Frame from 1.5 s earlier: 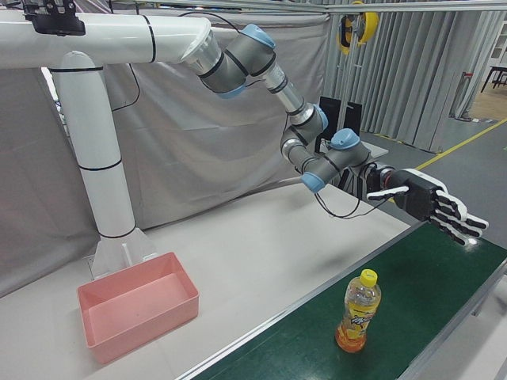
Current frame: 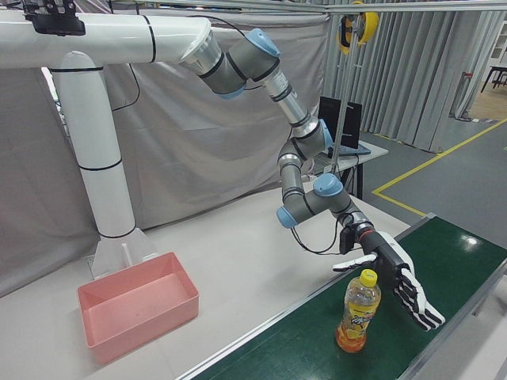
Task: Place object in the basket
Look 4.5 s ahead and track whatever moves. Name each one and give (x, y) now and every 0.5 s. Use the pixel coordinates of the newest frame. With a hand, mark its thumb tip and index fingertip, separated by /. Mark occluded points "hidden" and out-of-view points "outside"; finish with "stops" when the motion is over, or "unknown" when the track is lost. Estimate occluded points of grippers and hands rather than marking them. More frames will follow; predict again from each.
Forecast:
iced tea bottle with yellow cap: (358, 313) (356, 314) (355, 314) (343, 304) (312, 290) (234, 277) (155, 264) (135, 263) (131, 282) (128, 300)
five-fingered robot hand: (334, 268)/(444, 321) (327, 282)/(431, 337) (321, 295)/(418, 353) (316, 295)/(367, 327) (294, 287)/(300, 293) (218, 272)/(219, 281) (142, 256)/(138, 269) (128, 247)/(115, 271) (132, 235)/(112, 283) (135, 225)/(109, 294)

